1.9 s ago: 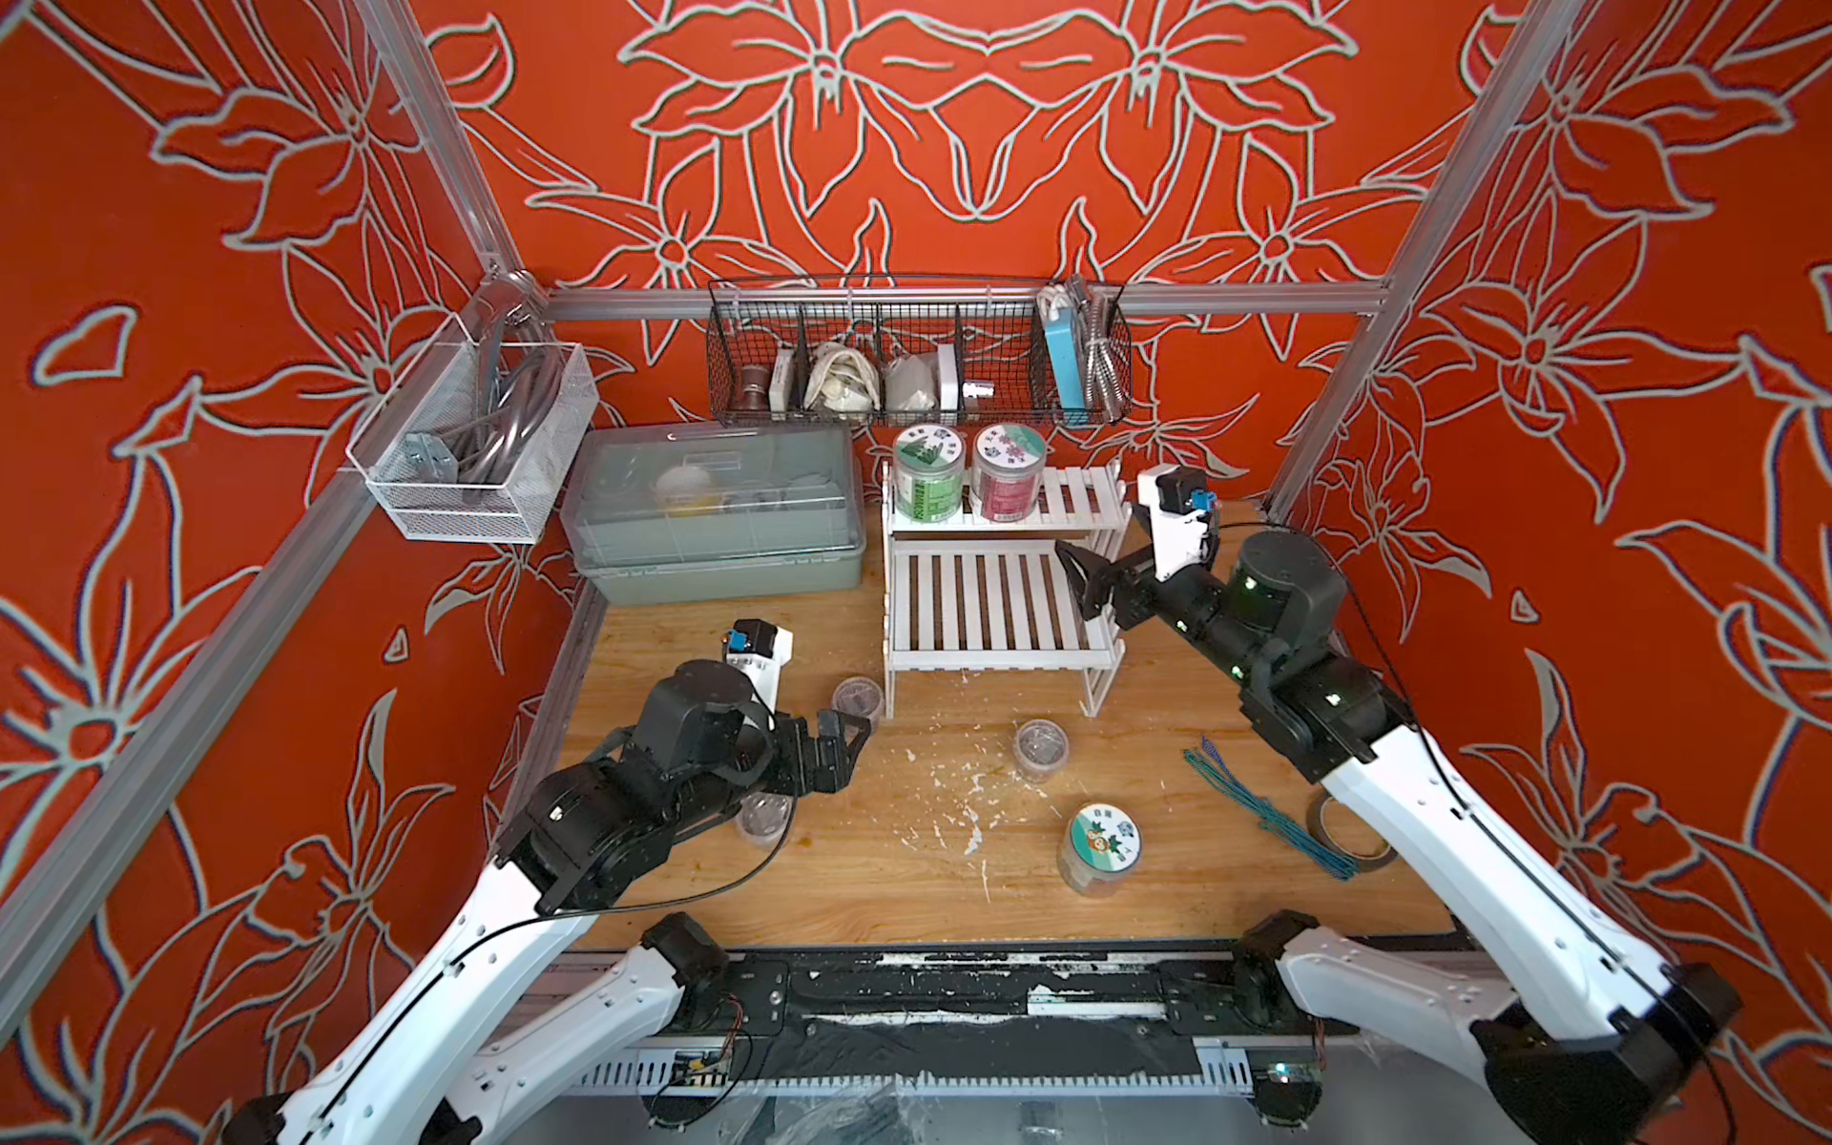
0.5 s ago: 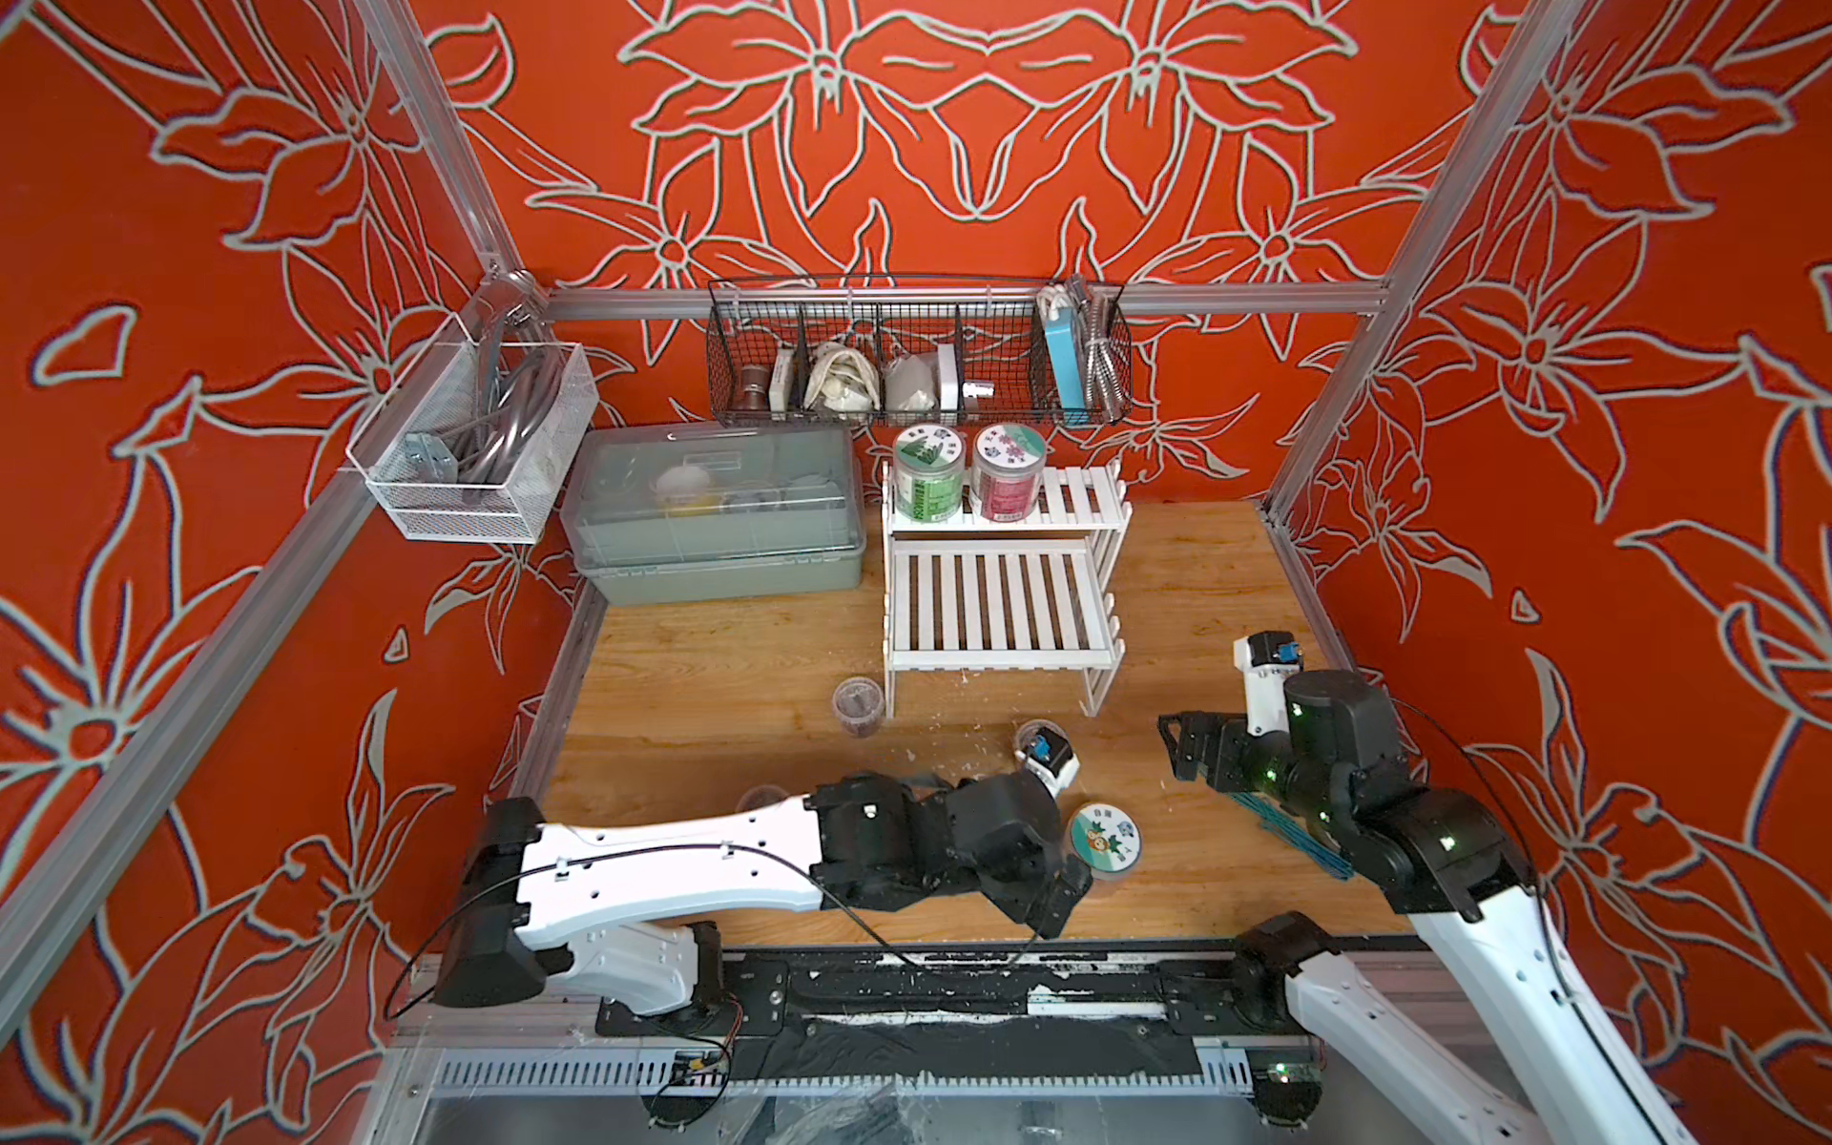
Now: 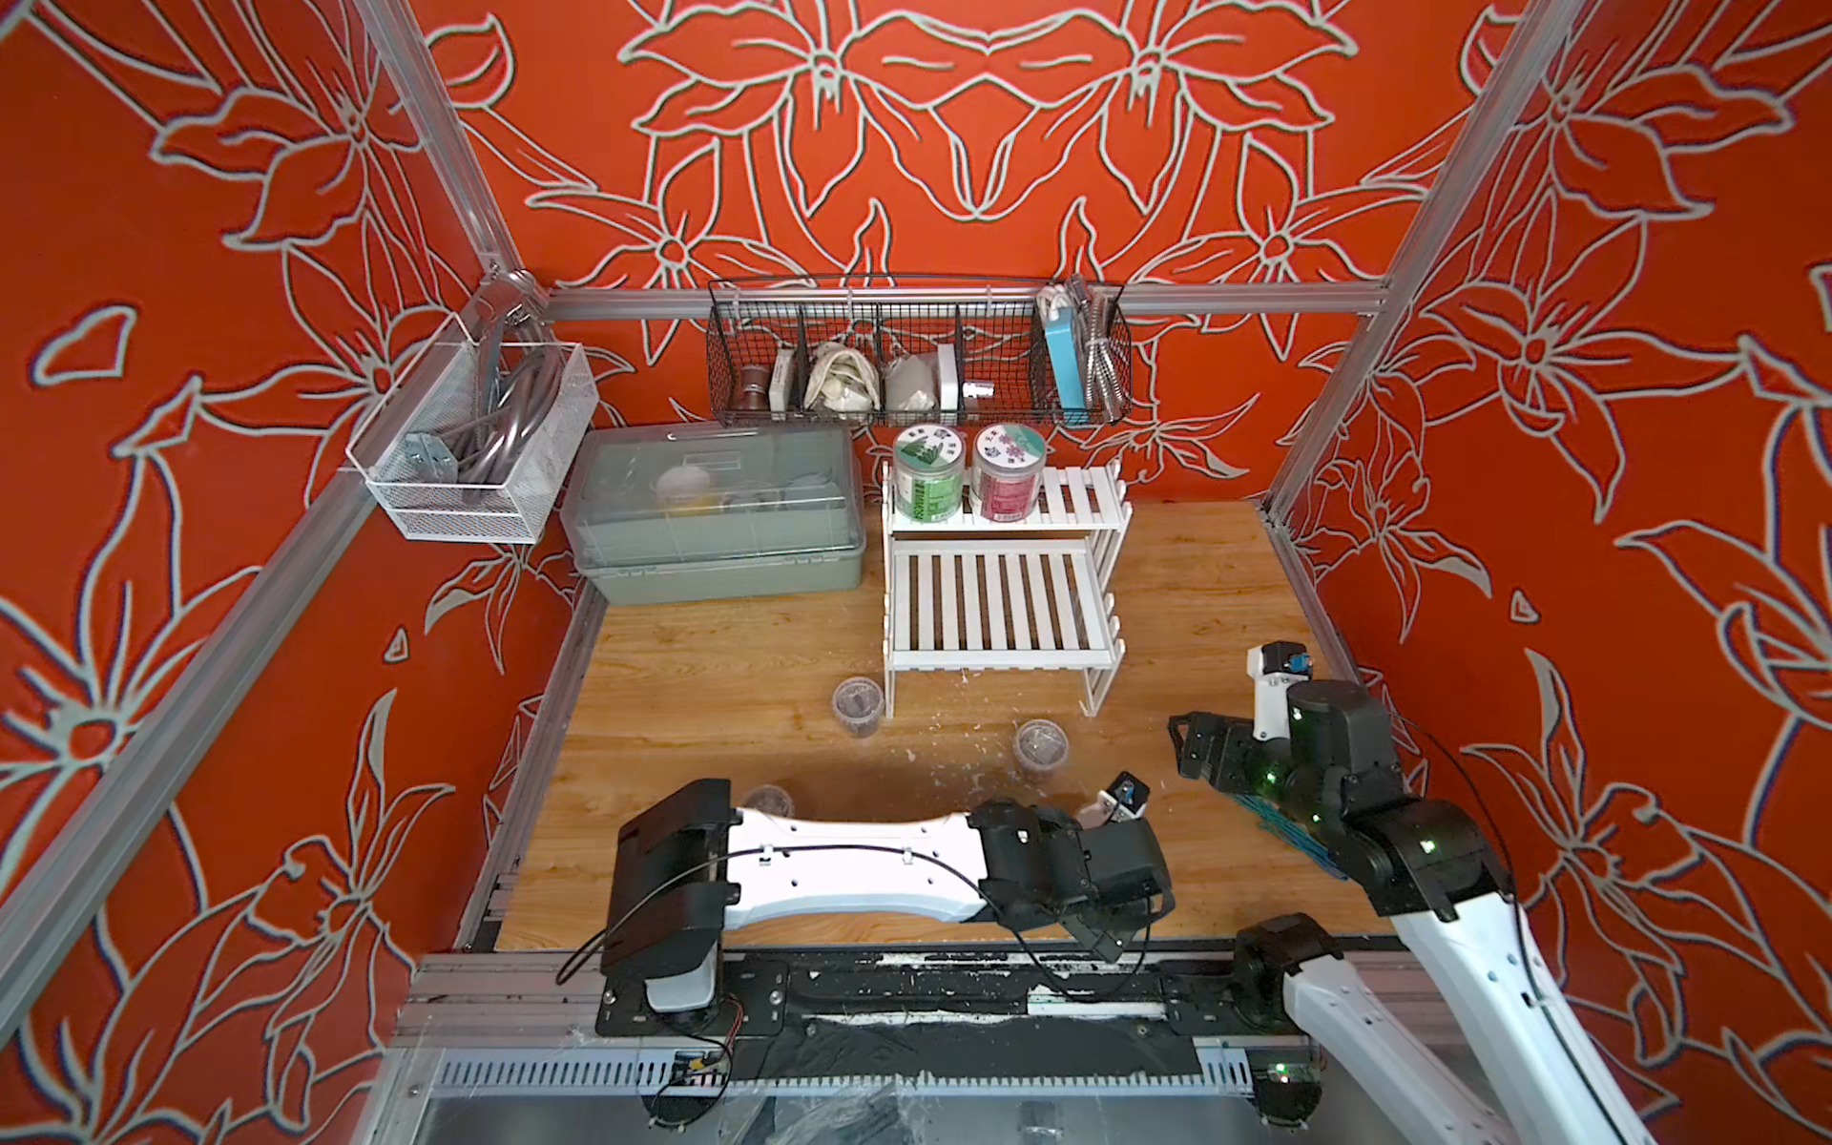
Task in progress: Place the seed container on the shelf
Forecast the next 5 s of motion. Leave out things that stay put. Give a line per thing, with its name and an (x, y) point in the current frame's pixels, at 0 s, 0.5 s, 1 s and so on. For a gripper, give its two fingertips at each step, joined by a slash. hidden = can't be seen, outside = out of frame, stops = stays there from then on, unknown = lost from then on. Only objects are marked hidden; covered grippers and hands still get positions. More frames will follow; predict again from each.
orange seed jar with printed lid: (1099, 847) hidden hidden hidden hidden hidden (958, 751) (959, 746) (965, 749) stops
robot's left gripper: (1052, 847)/(1126, 912) (1053, 844)/(1124, 905) (1063, 828)/(1135, 886) (1072, 820)/(1143, 876) (1078, 828)/(1138, 876) (1012, 795)/(1078, 830) (906, 735)/(976, 746) (902, 733)/(970, 740) (910, 739)/(976, 746) (923, 748)/(987, 754) (934, 749)/(996, 754)
robot's right gripper: (1172, 721)/(1251, 732) (1171, 716)/(1247, 729) (1167, 714)/(1243, 728) (1168, 717)/(1243, 730) (1168, 719)/(1243, 731) (1164, 718)/(1232, 715) (1124, 720)/(1167, 688) (1054, 775)/(1085, 712) (999, 804)/(1028, 722) (975, 795)/(1008, 712) (954, 804)/(981, 717)

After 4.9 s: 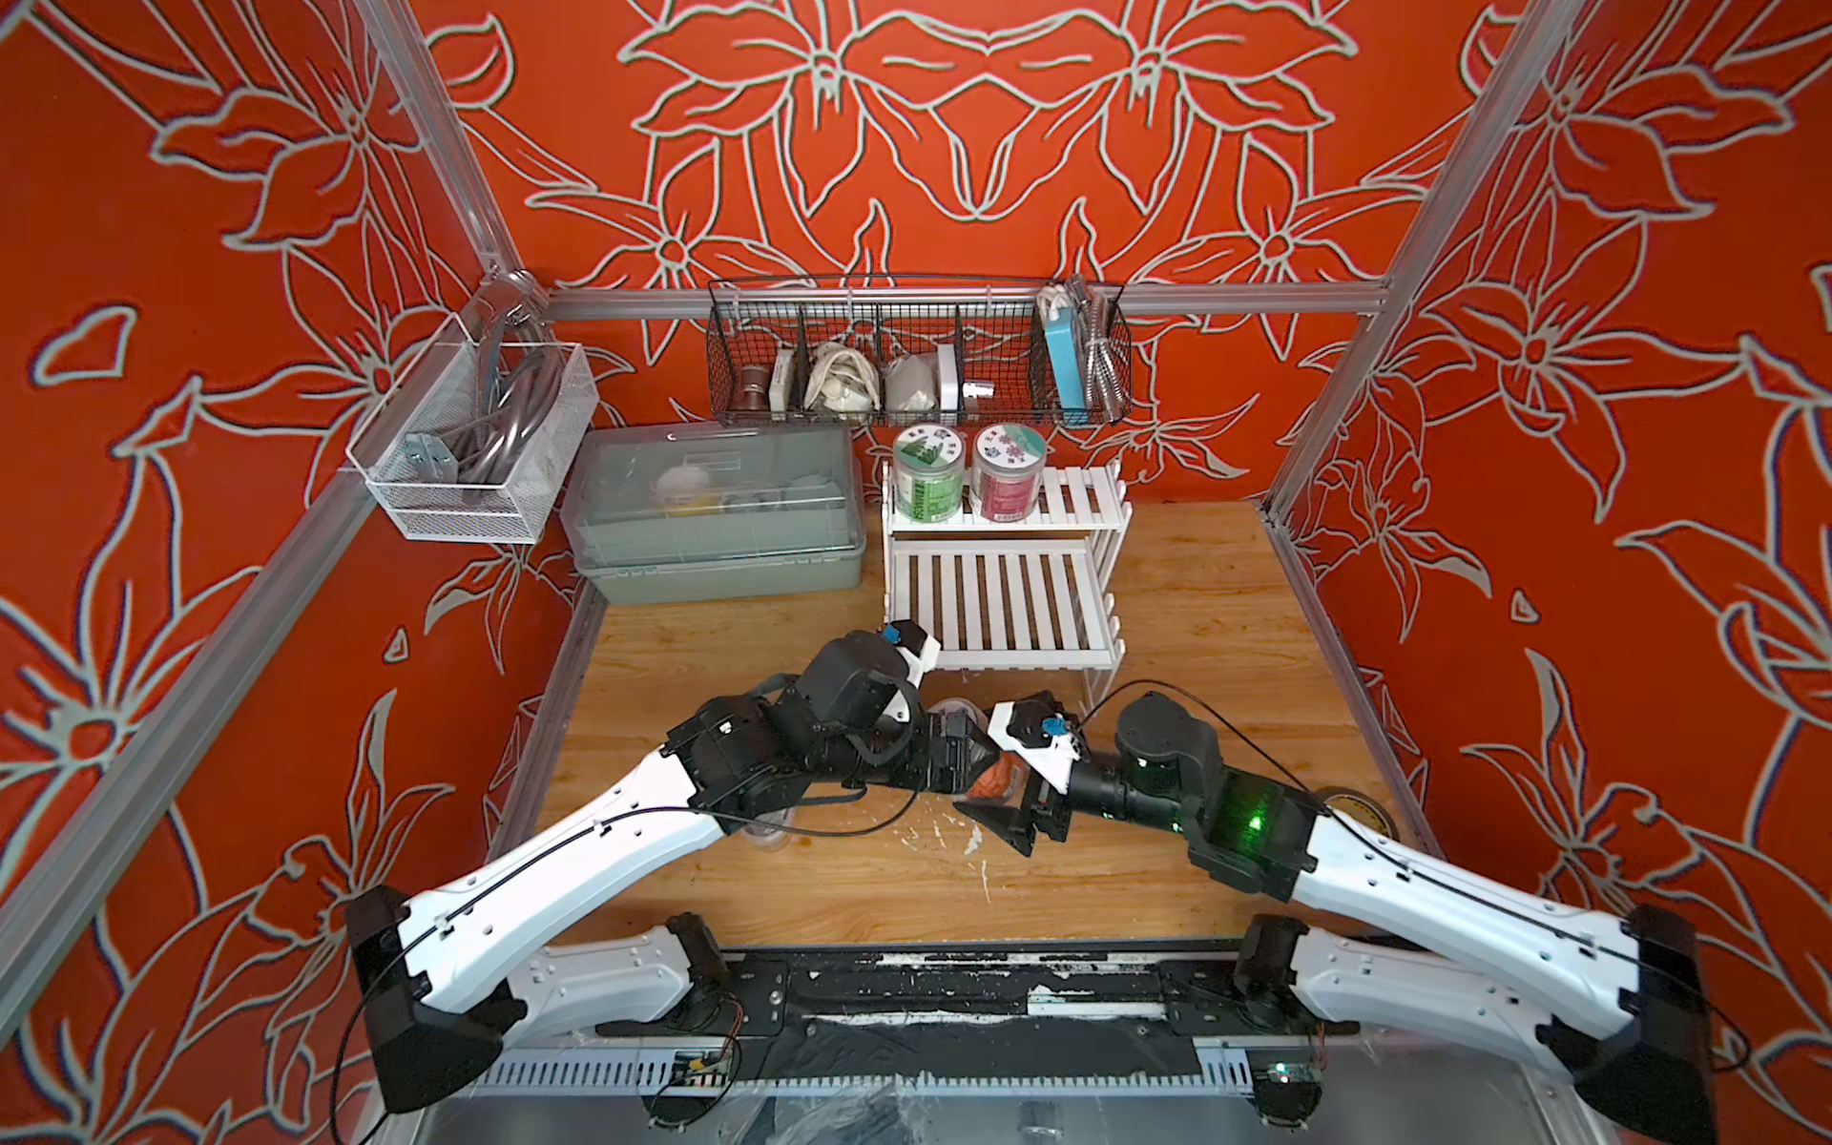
orange seed jar with printed lid: (976, 753) (970, 750) (967, 750) (967, 750) (972, 750) (1010, 734) (1080, 654) (1121, 542) (1116, 488) (1104, 478) (1093, 474)
robot's left gripper: (931, 750)/(994, 755) (936, 752)/(997, 759) (945, 749)/(1005, 759) (946, 750)/(1007, 761) (949, 750)/(1009, 762) (903, 717)/(972, 735) (861, 716)/(932, 732) (854, 714)/(926, 732) stops
robot's right gripper: (956, 805)/(983, 717) (945, 799)/(973, 713) (943, 789)/(974, 706) (943, 786)/(976, 704) (949, 786)/(978, 711) (972, 783)/(1006, 710) (1035, 684)/(1098, 633) (1080, 534)/(1151, 514) (1078, 486)/(1141, 478) (1063, 464)/(1124, 454) (1051, 460)/(1110, 449)

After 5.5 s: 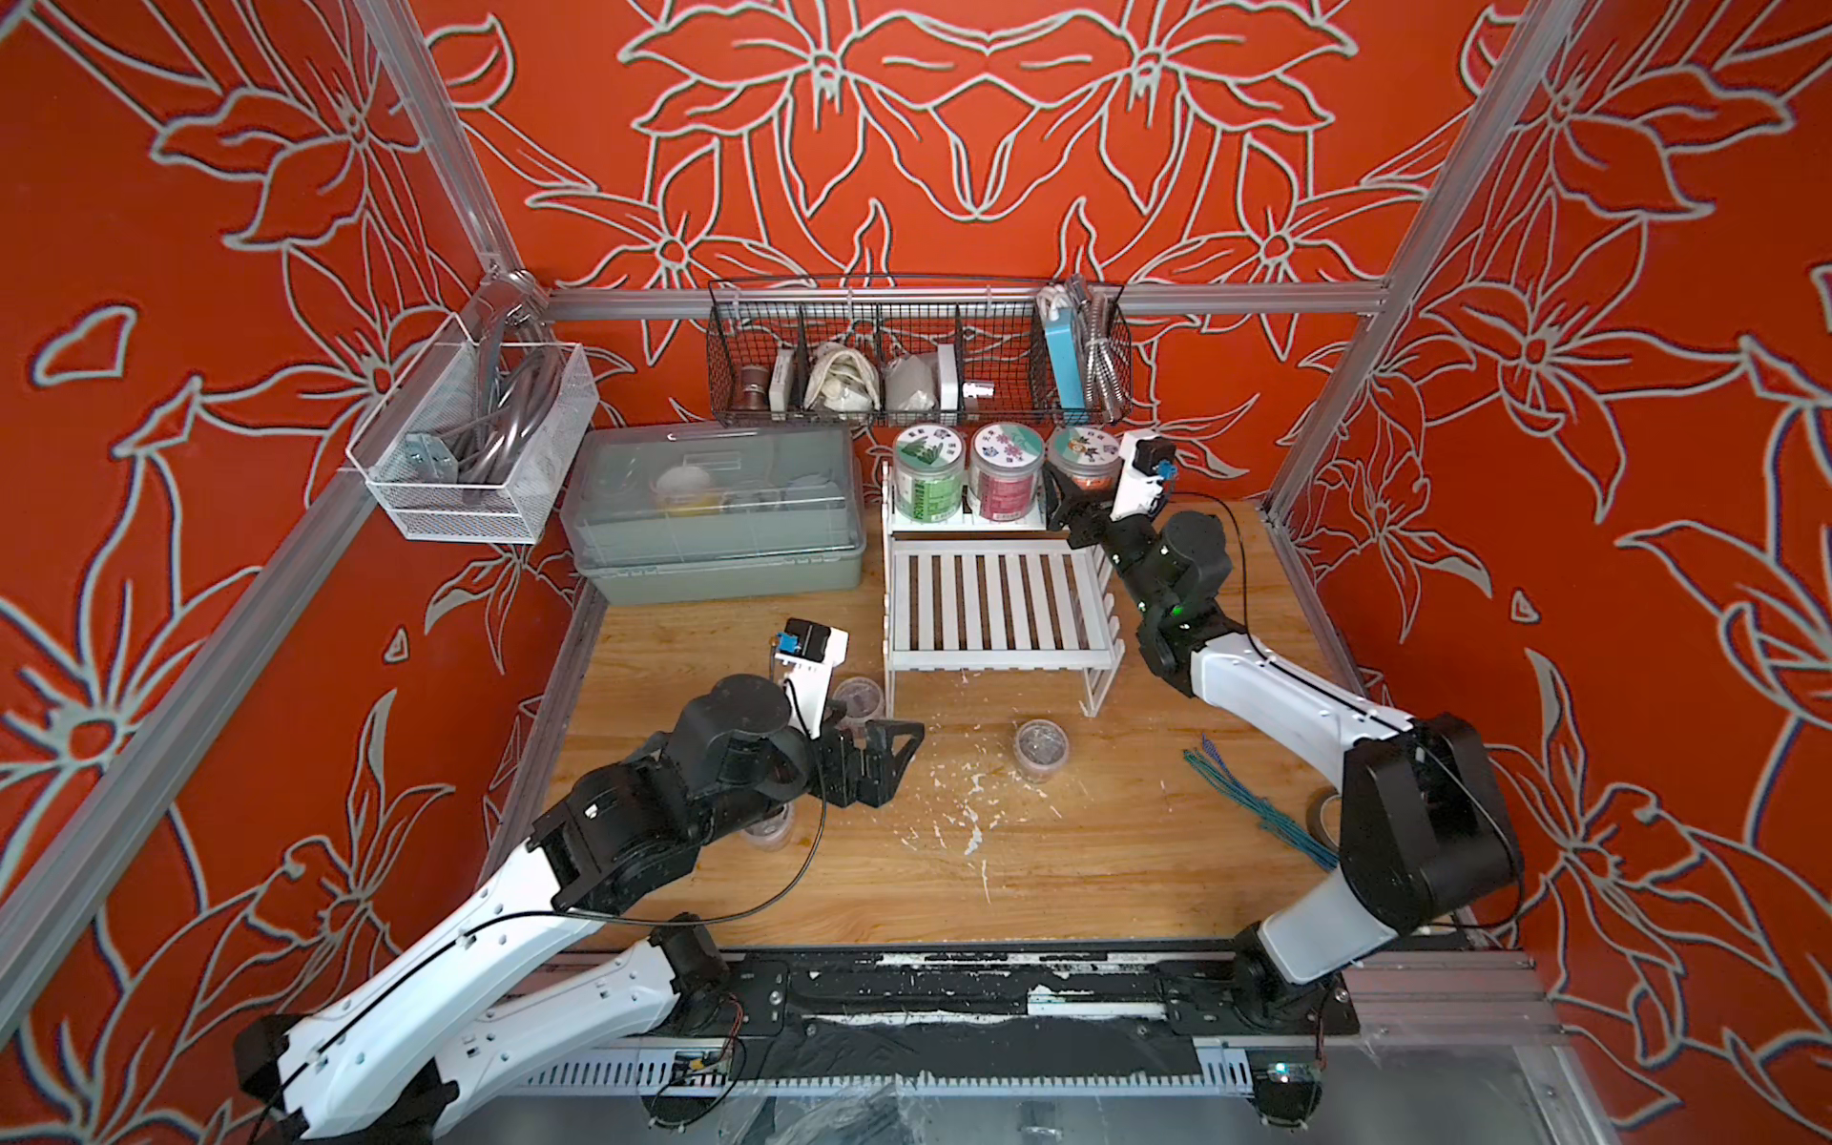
robot's left gripper: (847, 708)/(920, 730) (850, 711)/(921, 733) (852, 714)/(923, 738) (857, 714)/(927, 738) (858, 716)/(928, 740) (857, 716)/(927, 739) (850, 713)/(922, 736) (829, 720)/(903, 742) (820, 750)/(895, 769) (814, 793)/(887, 807) (825, 806)/(896, 818)
robot's right gripper: (1046, 464)/(1106, 452) (1043, 466)/(1111, 452) (1047, 471)/(1116, 456) (1064, 480)/(1128, 464) (1064, 495)/(1117, 480) (1063, 488)/(1115, 474) (1075, 493)/(1137, 477) (1099, 558)/(1170, 533) (1118, 673)/(1184, 650) (1099, 742)/(1160, 732) (1059, 771)/(1123, 754)

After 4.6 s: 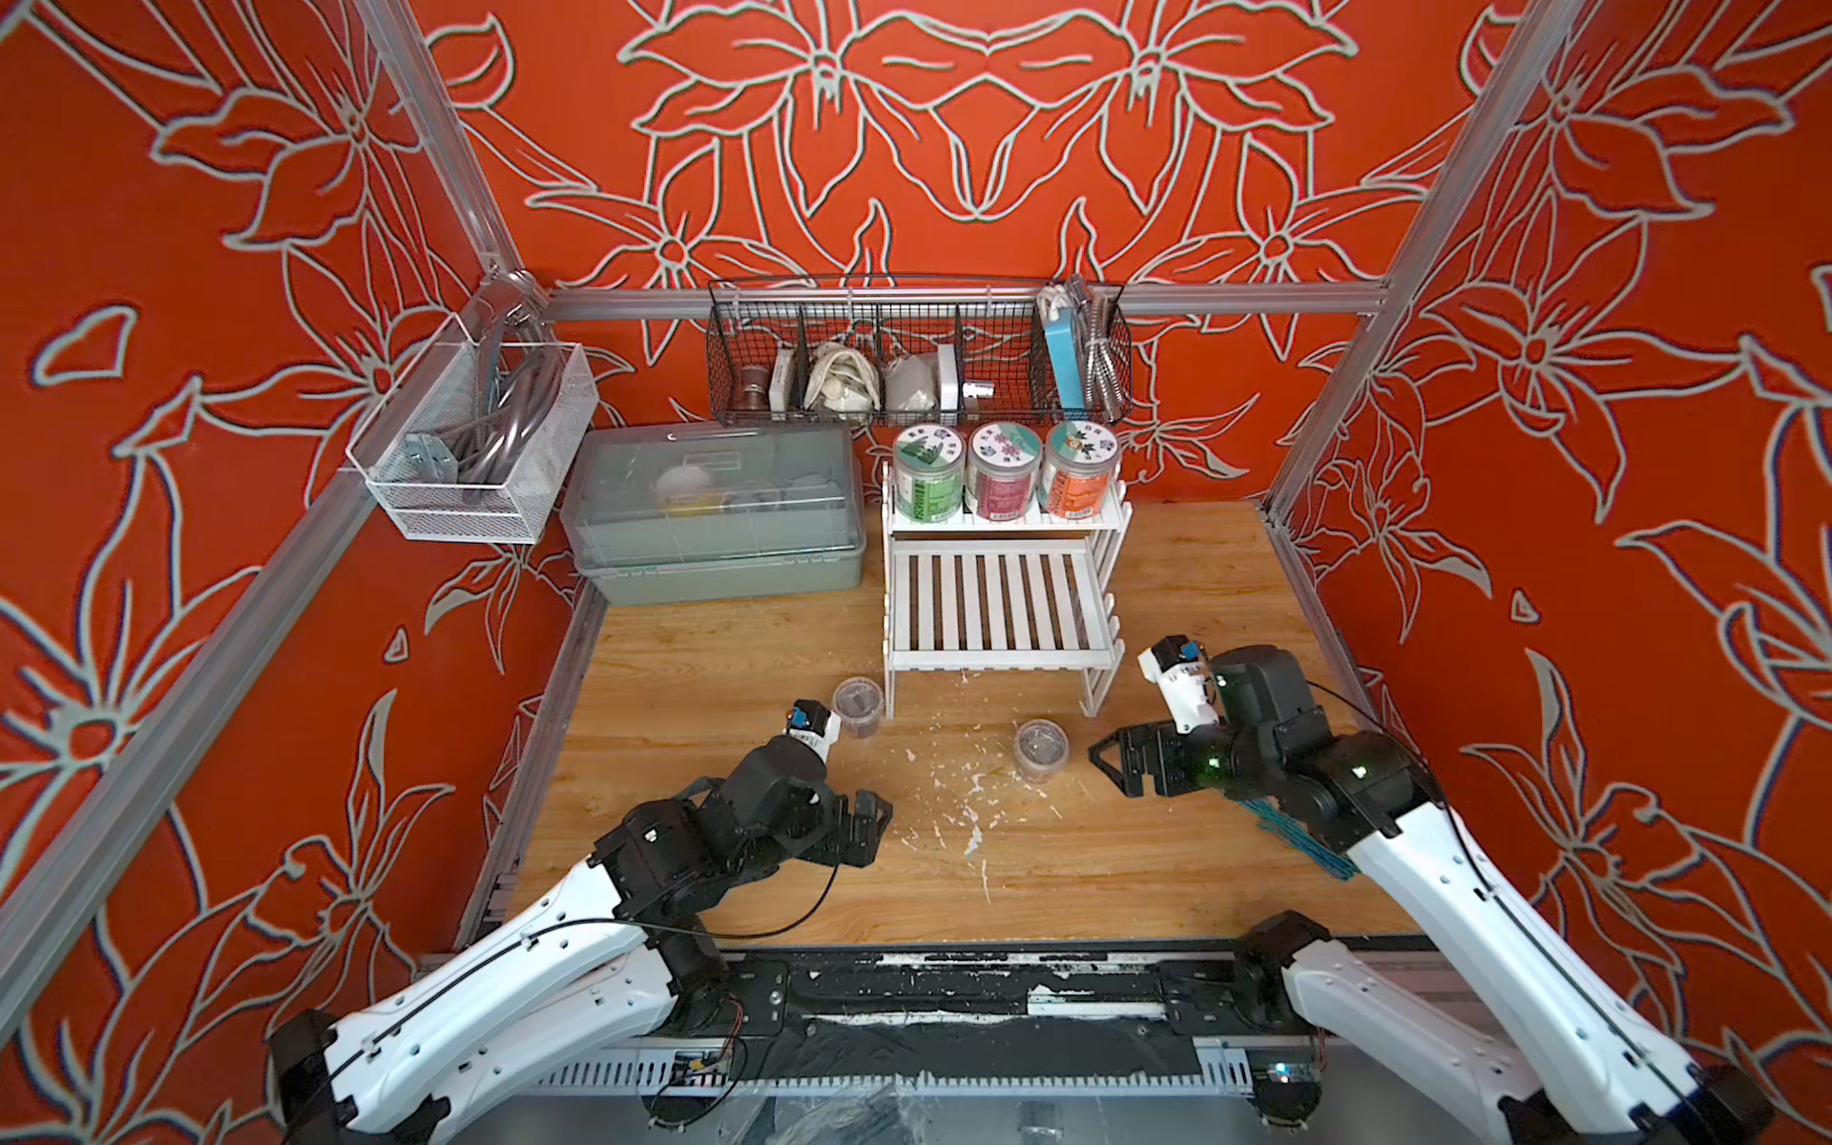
robot's left gripper: (816, 797)/(888, 811) (827, 806)/(898, 818) (836, 805)/(905, 817) (836, 807)/(906, 819) (837, 807)/(906, 820) (836, 806)/(905, 819) (835, 805)/(904, 817) (860, 792)/(924, 815) (937, 759)/(981, 816) (993, 749)/(1026, 831) (1029, 750)/(1057, 833)
robot's right gripper: (1091, 754)/(1152, 743) (1054, 768)/(1119, 751) (1034, 769)/(1100, 753) (1021, 766)/(1087, 751) (1012, 758)/(1079, 745) (1010, 758)/(1072, 748) (1017, 752)/(1065, 744) (1037, 738)/(1086, 727) (1037, 744)/(1077, 725) (1042, 771)/(1078, 750) (1039, 781)/(1074, 759)

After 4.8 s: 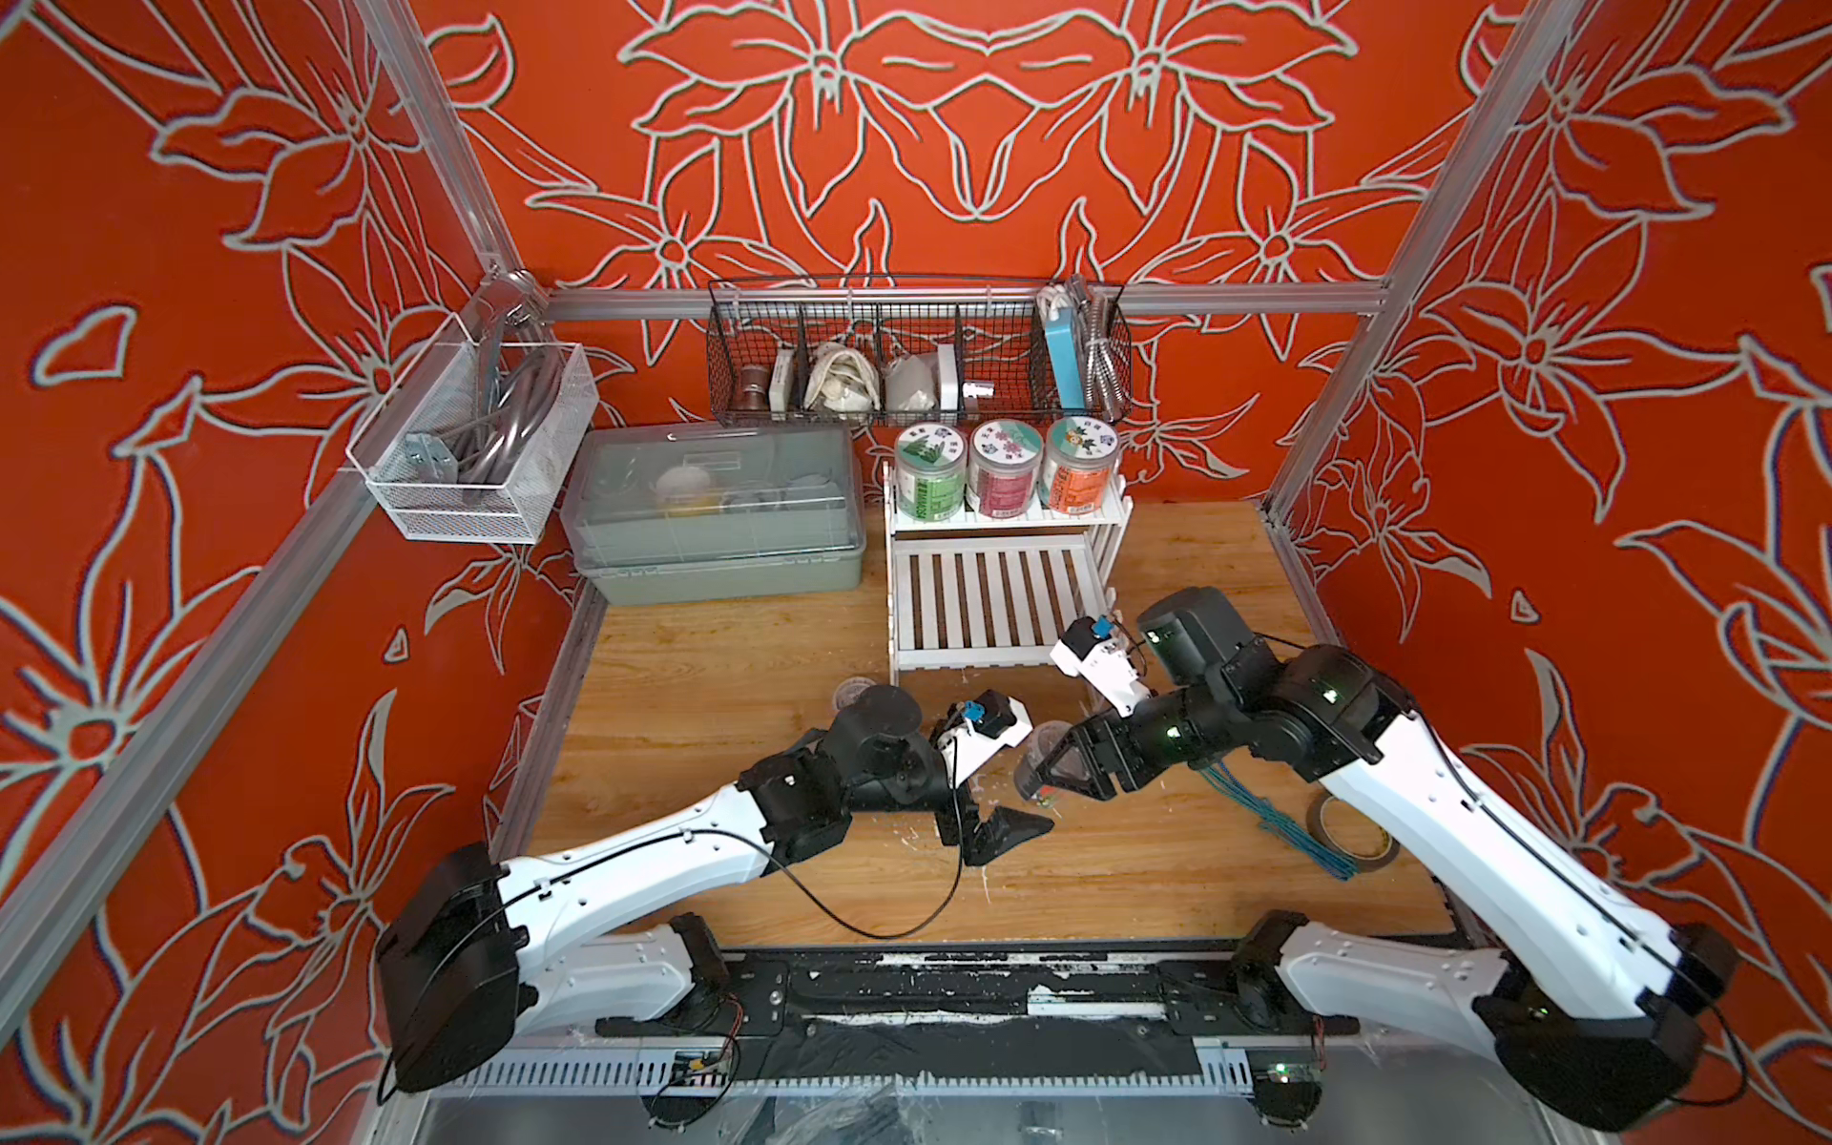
small clear seed cup: (1048, 759) (1046, 765) (1045, 767) (1044, 767) (1026, 746) (984, 683) (963, 628) (951, 609) stops
robot's left gripper: (1020, 747)/(1049, 829) (1038, 748)/(1064, 827) (1045, 758)/(1064, 816) (1047, 759)/(1065, 814) (1027, 748)/(1048, 795) (961, 661)/(1004, 690) (942, 623)/(987, 638) (929, 598)/(977, 606) (920, 601)/(967, 606) stops
robot's right gripper: (1040, 776)/(1076, 755) (1036, 785)/(1072, 762) (1035, 787)/(1071, 764) (1035, 787)/(1080, 756) (1057, 764)/(1108, 731) (1079, 754)/(1136, 720) (1087, 764)/(1149, 727) (1099, 757)/(1164, 725) stops

